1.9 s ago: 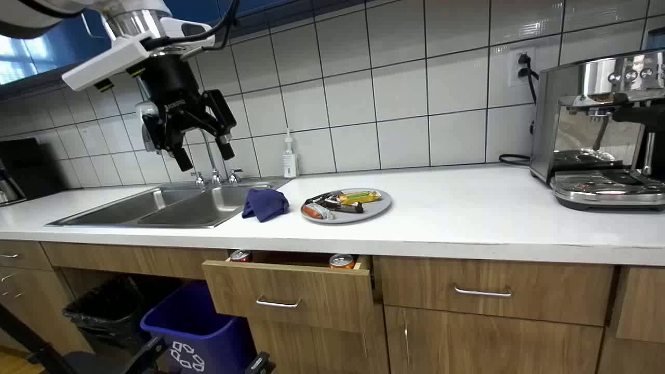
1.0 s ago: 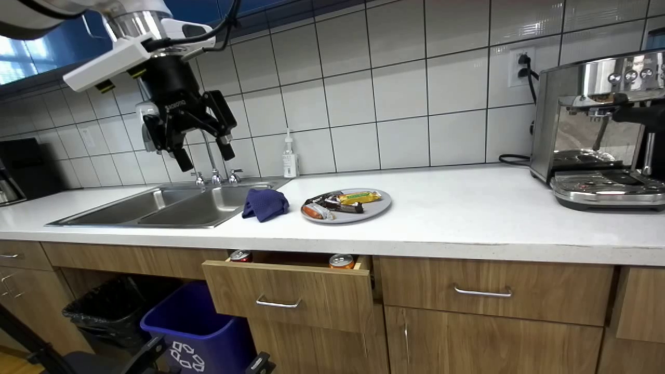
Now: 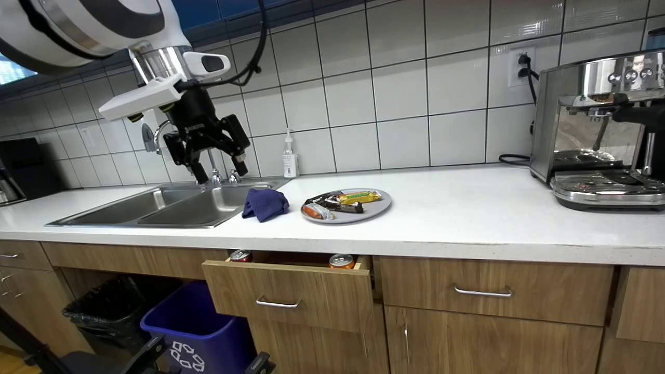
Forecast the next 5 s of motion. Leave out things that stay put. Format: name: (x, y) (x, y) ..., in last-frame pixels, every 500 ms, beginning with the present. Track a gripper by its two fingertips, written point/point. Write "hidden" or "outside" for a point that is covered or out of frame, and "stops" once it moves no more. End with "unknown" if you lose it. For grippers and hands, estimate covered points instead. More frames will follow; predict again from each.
gripper: (244, 173)/(206, 182) (248, 189)/(211, 196) (259, 203)/(224, 208) (267, 219)/(233, 223) (276, 230)/(243, 234) (284, 237)/(252, 241) (284, 246)/(254, 249) (288, 251)/(258, 255) (290, 259)/(261, 261) (289, 266)/(262, 267) (286, 269)/(259, 269)

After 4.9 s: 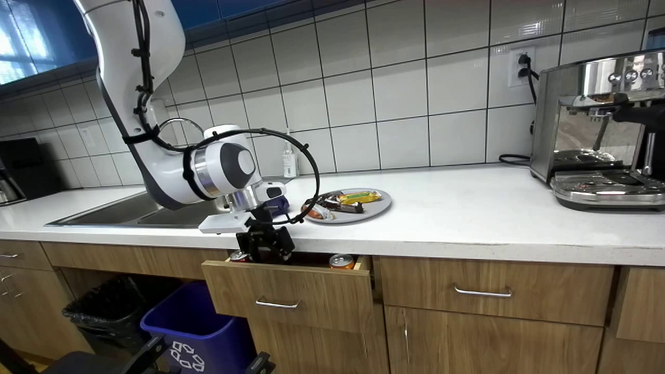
wooden drawer: (290, 291) (285, 296) (281, 301) (276, 306) (272, 311) stops
red soda can: (243, 267) (235, 274) (227, 281) (218, 289) (210, 295) stops
orange soda can: (343, 272) (338, 281) (333, 290) (328, 299) (324, 308) stops
gripper: (287, 267)/(260, 268) (281, 274)/(253, 274) (272, 286)/(242, 285) (265, 301)/(234, 298) (269, 270)/(239, 267) (266, 240)/(237, 239) (276, 212)/(246, 214) (294, 184)/(264, 189) (328, 172)/(295, 181) (363, 172)/(328, 184) (367, 172)/(332, 185)

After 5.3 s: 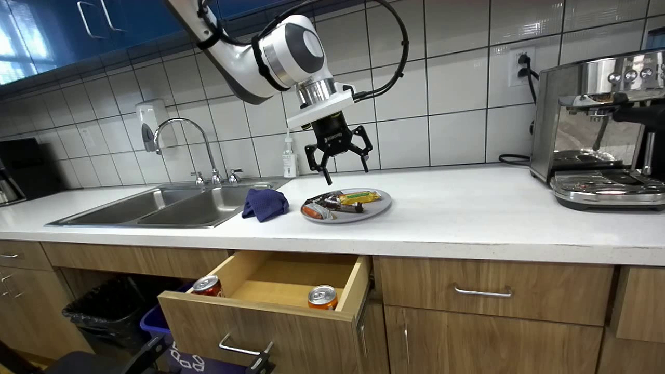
gripper: (367, 172)/(332, 184) (361, 174)/(328, 187) (352, 181)/(320, 195) (354, 187)/(324, 201) (356, 190)/(328, 204) (359, 193)/(331, 206) (360, 196)/(333, 209) (361, 200)/(333, 213) stops

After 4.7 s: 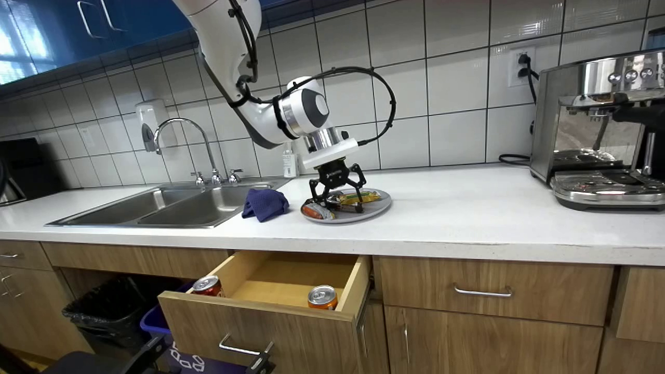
black snack bar: (342, 207) (342, 207) (345, 207) (346, 206) (346, 205) (345, 201) (340, 199) (330, 203) (320, 209) (311, 216) (301, 224)
gripper: (360, 202)/(332, 213) (360, 202)/(331, 212) (358, 207)/(337, 213) (352, 208)/(344, 210) (351, 208)/(344, 210) (349, 203)/(343, 205) (344, 200)/(339, 202) (334, 203)/(328, 206) (323, 208)/(317, 210) (314, 216)/(308, 218) (305, 225)/(299, 228)

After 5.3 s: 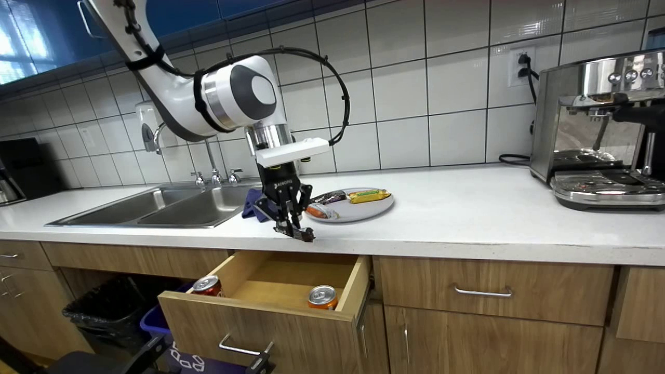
black snack bar: (294, 232) (288, 239) (286, 245) (289, 248) (294, 265) (299, 284) (303, 297) stops
gripper: (298, 233)/(292, 236) (292, 240)/(286, 243) (290, 247)/(284, 250) (293, 250)/(287, 253) (298, 254)/(293, 256) (303, 251)/(291, 258) (307, 243)/(280, 256) (308, 225)/(281, 239) (311, 205)/(284, 219) (316, 193)/(290, 206) (323, 193)/(298, 205)

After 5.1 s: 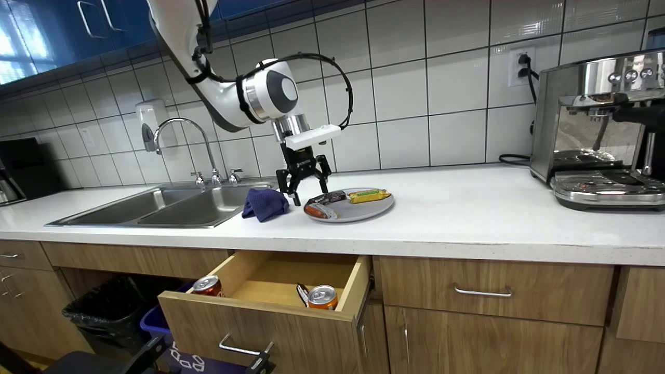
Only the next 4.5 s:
orange and white snack bar: (321, 211) (321, 211) (321, 211) (323, 211) (326, 211) (325, 210) (321, 206) (311, 210) (301, 219) (293, 229)
gripper: (324, 194)/(300, 206) (330, 199)/(306, 211) (334, 201)/(310, 212) (334, 205)/(314, 214) (331, 208)/(320, 213) (330, 208)/(319, 213) (326, 203)/(315, 208) (317, 206)/(305, 212) (307, 216)/(294, 222) (298, 225)/(285, 232)

